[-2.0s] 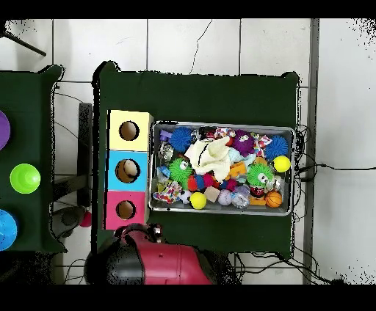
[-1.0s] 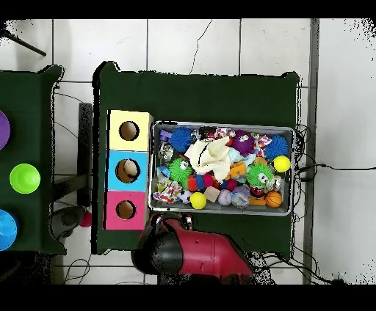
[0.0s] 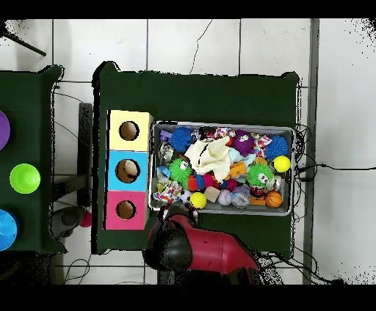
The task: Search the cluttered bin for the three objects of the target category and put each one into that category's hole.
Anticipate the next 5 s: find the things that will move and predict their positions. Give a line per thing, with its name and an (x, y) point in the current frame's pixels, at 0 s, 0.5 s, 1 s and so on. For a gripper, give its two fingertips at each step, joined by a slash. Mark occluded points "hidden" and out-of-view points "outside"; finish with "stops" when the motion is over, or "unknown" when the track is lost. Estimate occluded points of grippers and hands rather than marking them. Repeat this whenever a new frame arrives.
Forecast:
gripper: (176, 203)/(189, 203) (175, 194)/(187, 194) (165, 210)/(177, 209) (158, 225)/(169, 224) (155, 225)/(166, 224) (156, 221)/(167, 220) (154, 221)/(165, 219) (153, 220)/(164, 219) (155, 221)/(166, 219) (159, 218)/(170, 217) (165, 211)/(176, 210)

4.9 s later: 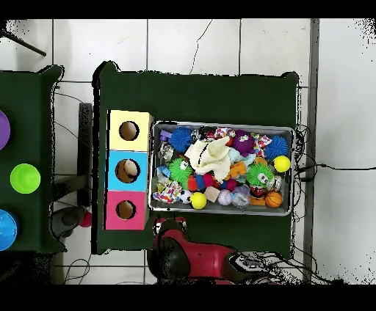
gripper: (164, 213)/(175, 212) (166, 210)/(177, 209) (164, 211)/(175, 210) (165, 219)/(177, 219) (167, 219)/(178, 219) (168, 208)/(179, 207) (170, 199)/(181, 198) (170, 193)/(181, 192) (168, 190)/(179, 189) (172, 189)/(172, 189) (171, 191)/(171, 191)

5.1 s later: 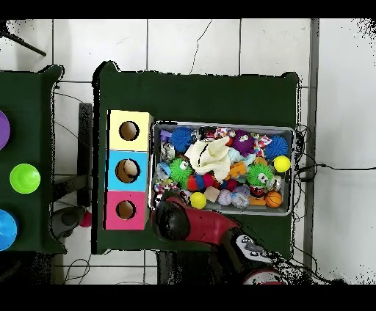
polka-dot paper wrapper: (167, 191) (167, 190) (167, 179) (157, 162) (136, 148) (129, 141) (126, 138) (128, 134) (126, 130) (123, 128) (122, 127)
gripper: (171, 191)/(171, 191) (172, 191)/(172, 191) (172, 178)/(172, 178) (161, 162)/(161, 162) (140, 147)/(140, 147) (130, 139)/(130, 139) (129, 139)/(129, 139) (131, 134)/(131, 134) (130, 129)/(130, 129) (127, 128)/(127, 128) (118, 125)/(131, 129)

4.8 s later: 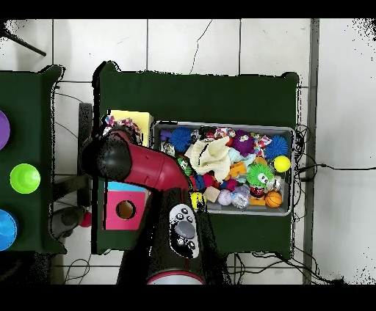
polka-dot paper wrapper: (122, 127) (122, 127) (125, 132) (130, 137) stops
gripper: (123, 127)/(126, 128) (118, 125)/(131, 128) (123, 129)/(135, 133) (124, 143)/(137, 147) (125, 140)/(139, 143) (131, 137)/(145, 140) (170, 138)/(183, 142) (207, 141)/(220, 146) (222, 143)/(235, 147) (227, 141)/(239, 144) (230, 132)/(242, 134)

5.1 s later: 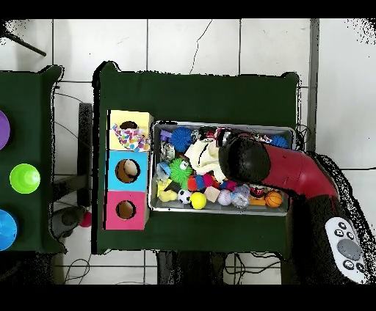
gripper: (230, 131)/(242, 133) (232, 130)/(244, 131) (229, 129)/(241, 130) (226, 125)/(238, 126) (221, 121)/(233, 122) (216, 127)/(228, 128) (215, 129)/(226, 129) (214, 129)/(225, 128) (215, 127)/(226, 125) (220, 126)/(231, 123) (233, 129)/(244, 126)

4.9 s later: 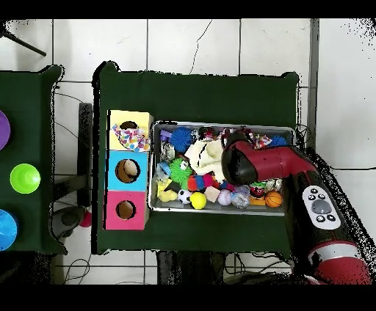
gripper: (232, 128)/(243, 126) (235, 127)/(247, 126) (235, 128)/(247, 128) (235, 135)/(245, 137) (232, 134)/(242, 136) (228, 135)/(238, 138) (220, 139)/(229, 142) (212, 145)/(221, 148) (207, 142)/(217, 142) (210, 140)/(218, 139) (221, 141)/(221, 141)

